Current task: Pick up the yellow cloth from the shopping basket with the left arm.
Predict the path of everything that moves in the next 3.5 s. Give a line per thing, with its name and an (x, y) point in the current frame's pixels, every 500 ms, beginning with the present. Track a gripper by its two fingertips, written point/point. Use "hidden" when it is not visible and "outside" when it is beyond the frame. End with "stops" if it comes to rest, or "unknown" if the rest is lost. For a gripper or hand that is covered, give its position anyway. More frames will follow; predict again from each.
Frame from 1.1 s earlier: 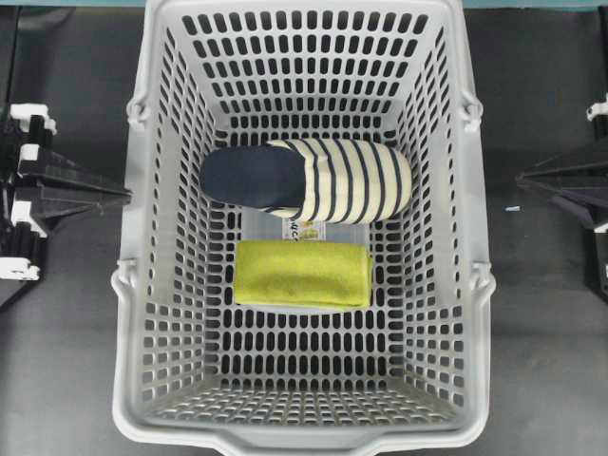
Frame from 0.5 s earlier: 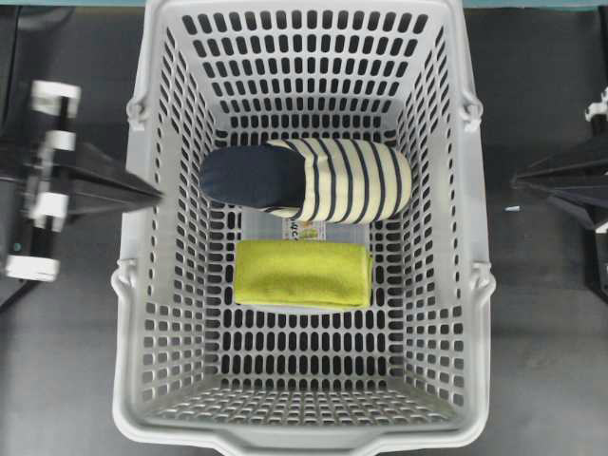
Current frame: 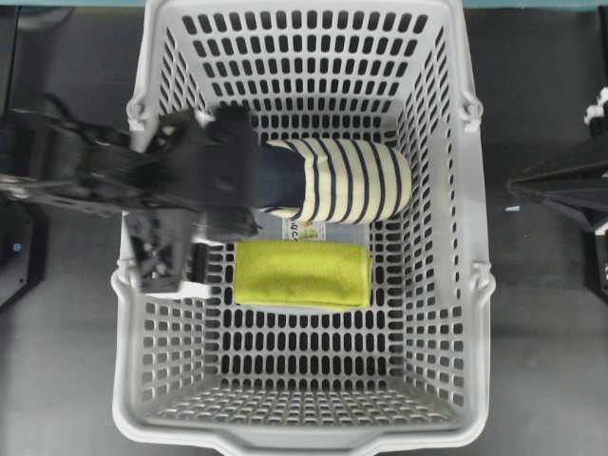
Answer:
yellow cloth: (302, 275) (303, 275) (303, 275) (304, 272) (305, 268) (305, 262) (306, 254) (307, 246)
left gripper: (233, 199)/(231, 234) (263, 220)/(260, 261) (293, 241)/(290, 288) (297, 248)/(294, 283) (294, 251)/(293, 271) (293, 247)/(292, 261) (291, 238)/(290, 252) (290, 229)/(289, 243)
right gripper: (507, 181)/(507, 187) (506, 183)/(506, 188) (506, 184)/(506, 190) (505, 173)/(509, 200) (505, 160)/(513, 211) (505, 156)/(515, 217) stops

